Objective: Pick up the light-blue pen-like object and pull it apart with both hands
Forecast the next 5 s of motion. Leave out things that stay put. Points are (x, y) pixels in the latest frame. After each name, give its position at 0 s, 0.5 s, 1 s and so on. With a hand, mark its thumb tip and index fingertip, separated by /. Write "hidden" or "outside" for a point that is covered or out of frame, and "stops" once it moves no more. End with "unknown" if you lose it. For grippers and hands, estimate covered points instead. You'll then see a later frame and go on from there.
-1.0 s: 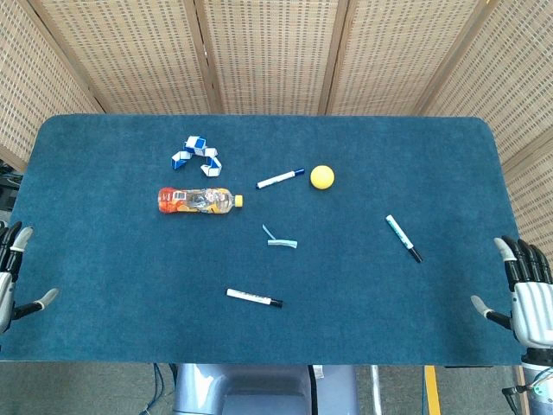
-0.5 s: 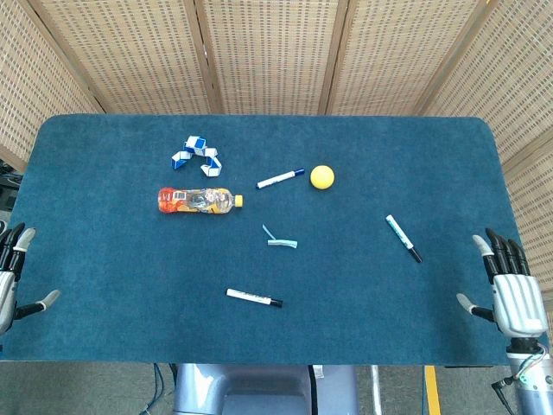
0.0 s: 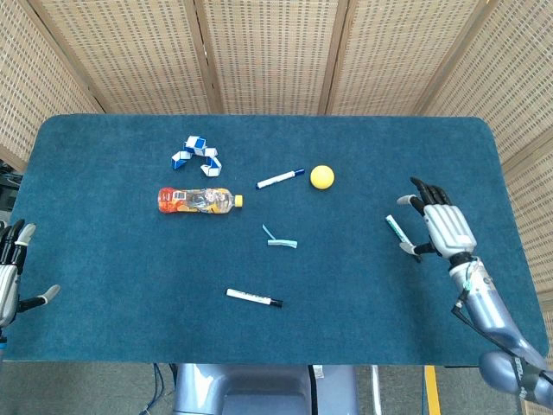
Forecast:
thin light-blue strip: (269, 232) (269, 232) (269, 232) (269, 232) (269, 232) (269, 232) (269, 235) (267, 234) (270, 229) (266, 231) (254, 233)
left robot hand: (59, 287)/(34, 225) (58, 284)/(32, 223) (56, 284)/(30, 222) (57, 284)/(30, 222) (53, 283)/(25, 222) (50, 283)/(22, 222) (50, 283)/(22, 222) (56, 276)/(32, 215) (110, 240)/(113, 191) (185, 230)/(193, 198) (232, 233)/(240, 208)
right robot hand: (401, 245)/(398, 201) (342, 233)/(340, 206) (310, 243)/(309, 222) (295, 250)/(294, 231) (291, 248)/(289, 233) (292, 247)/(291, 235) (294, 245)/(294, 238) (295, 238)/(295, 233) (301, 233)/(300, 228) (298, 234)/(297, 229) (286, 237)/(285, 232)

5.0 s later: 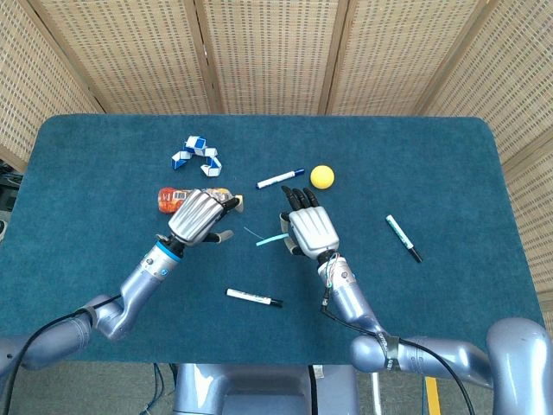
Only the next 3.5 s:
thick light-blue strip: (272, 239) (270, 243) (273, 239) (275, 238) (277, 237) (286, 233) (299, 234) (304, 239)
thin light-blue strip: (254, 233) (252, 237) (255, 233) (257, 232) (257, 231) (237, 221) (203, 215) (191, 220)
left robot hand: (232, 233)/(240, 208) (243, 233)/(247, 217) (248, 233)/(251, 223) (250, 230)/(251, 225) (250, 229)/(250, 225) (229, 222)/(228, 218) (186, 219)/(190, 195) (163, 228)/(175, 175)
right robot hand: (286, 237)/(285, 232) (283, 240)/(282, 235) (287, 238)/(286, 233) (289, 237)/(288, 232) (290, 236)/(290, 231) (299, 232)/(298, 227) (313, 231)/(310, 206) (319, 236)/(314, 182)

